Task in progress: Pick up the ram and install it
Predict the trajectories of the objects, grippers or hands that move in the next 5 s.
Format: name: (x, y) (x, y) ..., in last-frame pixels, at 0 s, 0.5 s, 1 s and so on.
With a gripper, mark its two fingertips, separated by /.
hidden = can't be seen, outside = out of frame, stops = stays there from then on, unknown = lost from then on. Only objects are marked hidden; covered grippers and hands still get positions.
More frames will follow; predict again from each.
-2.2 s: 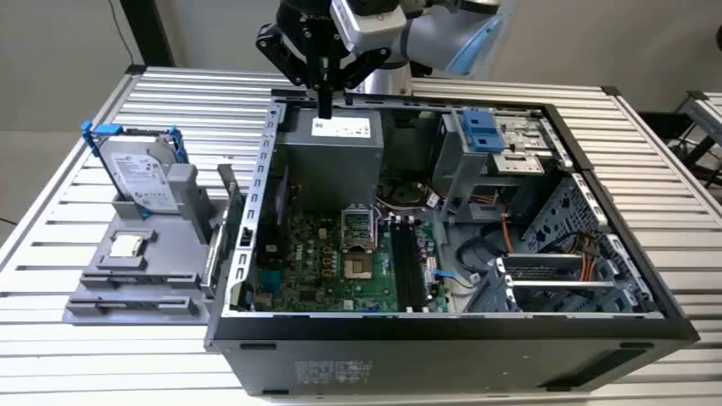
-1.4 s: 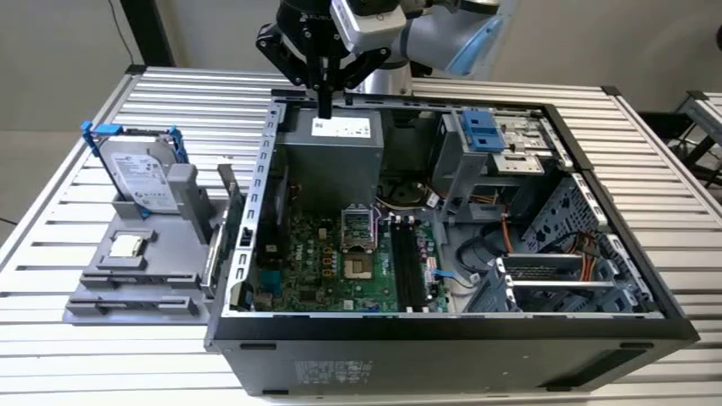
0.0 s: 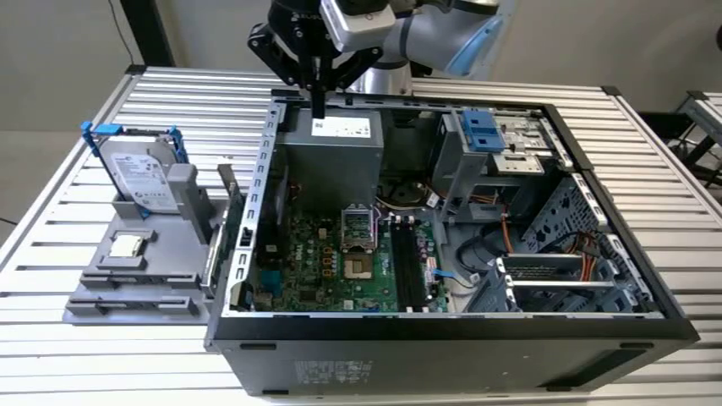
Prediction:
gripper: (320, 114)/(320, 114) (319, 114)/(319, 114) (318, 114)/(318, 114) (314, 113)/(314, 113) (309, 113)/(309, 113) (305, 113)/(305, 113) (302, 112)/(302, 112) (298, 112)/(298, 112) (294, 111)/(294, 111) (290, 111)/(290, 111) (285, 111)/(285, 111)

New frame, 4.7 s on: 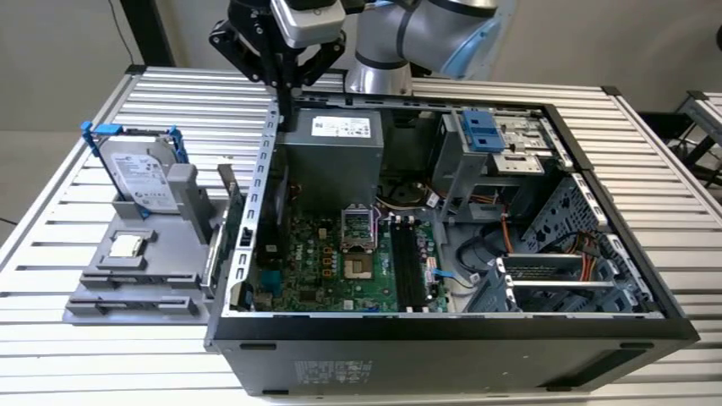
gripper: (288, 111)/(288, 111) (283, 110)/(283, 110) (274, 110)/(274, 110) (265, 109)/(265, 109) (257, 109)/(257, 109) (248, 108)/(248, 108) (239, 108)/(239, 108) (236, 108)/(236, 108) (236, 108)/(236, 108) (235, 108)/(235, 108) (230, 108)/(230, 108)

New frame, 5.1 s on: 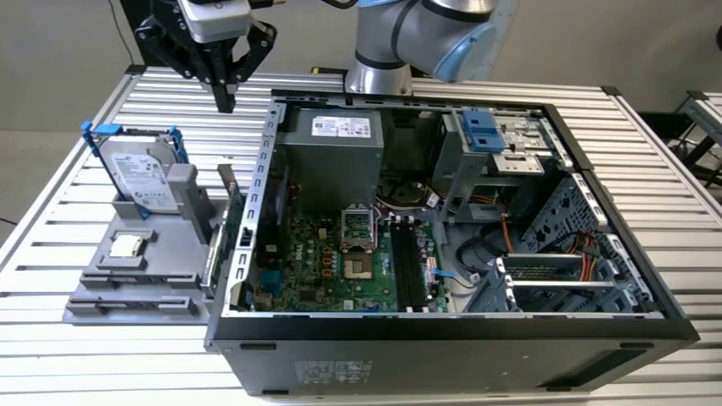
gripper: (228, 108)/(228, 108) (221, 107)/(221, 107) (214, 107)/(214, 107) (206, 107)/(206, 107) (199, 107)/(199, 107) (193, 106)/(193, 106) (187, 106)/(187, 106) (180, 106)/(180, 106) (175, 105)/(175, 105) stops

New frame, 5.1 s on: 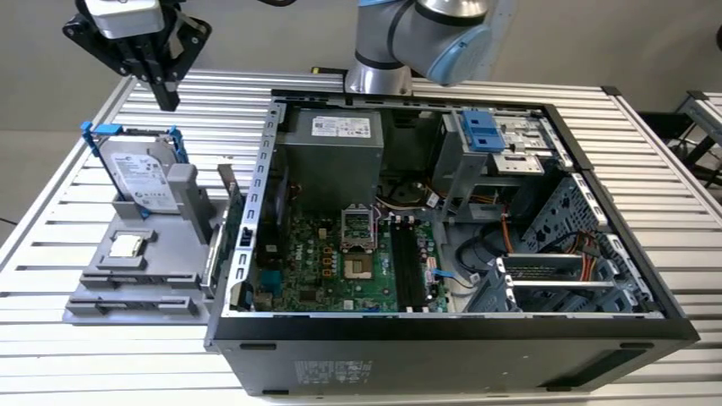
gripper: (172, 105)/(172, 105) (170, 105)/(170, 105) (164, 105)/(164, 105) (158, 105)/(158, 105) (150, 105)/(150, 105) (140, 104)/(140, 104) (126, 104)/(126, 104) (118, 103)/(118, 103) (117, 105)/(117, 105) (110, 111)/(110, 111) (104, 114)/(104, 114)

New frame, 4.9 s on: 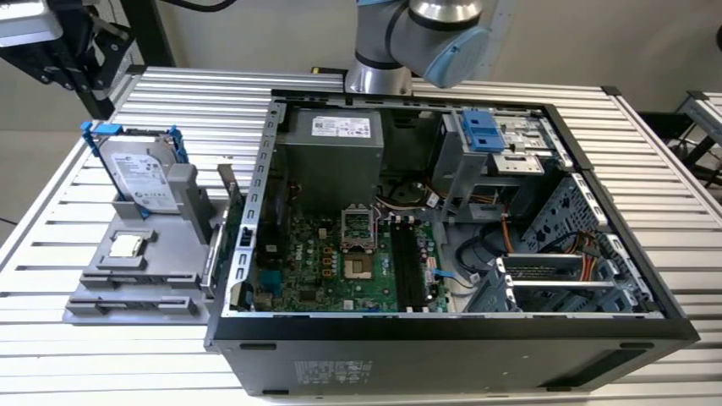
gripper: (105, 114)/(105, 114) (102, 115)/(102, 115) (98, 120)/(98, 120) (92, 129)/(92, 129) (86, 139)/(86, 139) (75, 149)/(75, 149) (64, 161)/(64, 161) (54, 173)/(54, 173) (49, 180)/(49, 180) stops

